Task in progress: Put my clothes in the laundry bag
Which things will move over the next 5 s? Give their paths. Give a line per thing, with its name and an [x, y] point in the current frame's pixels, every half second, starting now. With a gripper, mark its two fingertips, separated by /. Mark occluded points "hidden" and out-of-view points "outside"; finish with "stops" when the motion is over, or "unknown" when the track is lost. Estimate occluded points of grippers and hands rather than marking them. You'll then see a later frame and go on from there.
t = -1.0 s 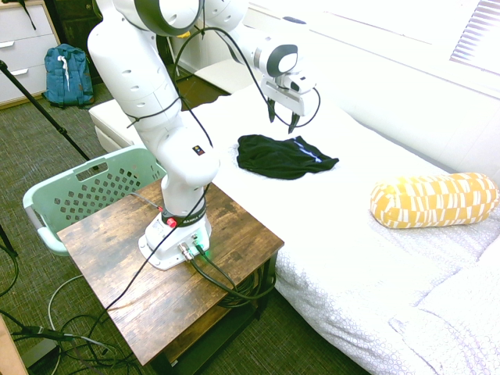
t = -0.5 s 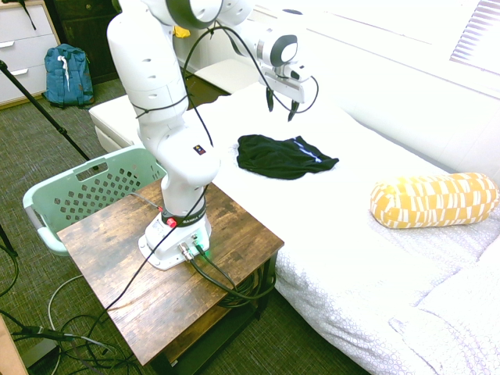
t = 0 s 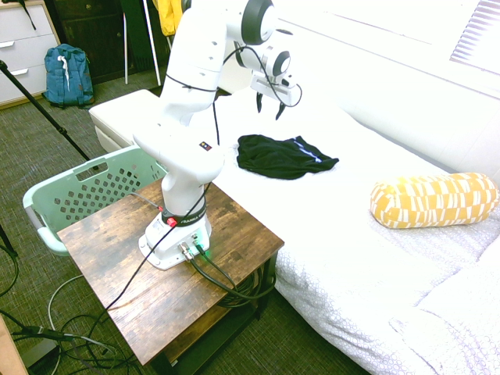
black garment: [283, 157] [283, 157] [280, 157] [280, 157] [279, 157] [277, 155] [258, 137] [240, 119] [207, 123] [151, 162] [129, 180]
robot gripper: [259, 112]/[277, 120] [262, 143]/[279, 151] [256, 152]/[273, 162] [258, 154]/[270, 161] [259, 155]/[267, 160] [260, 154]/[264, 157] [245, 126]/[250, 127] [231, 98]/[236, 98] [199, 95]/[205, 95] [140, 133]/[147, 131] [115, 151]/[121, 149]

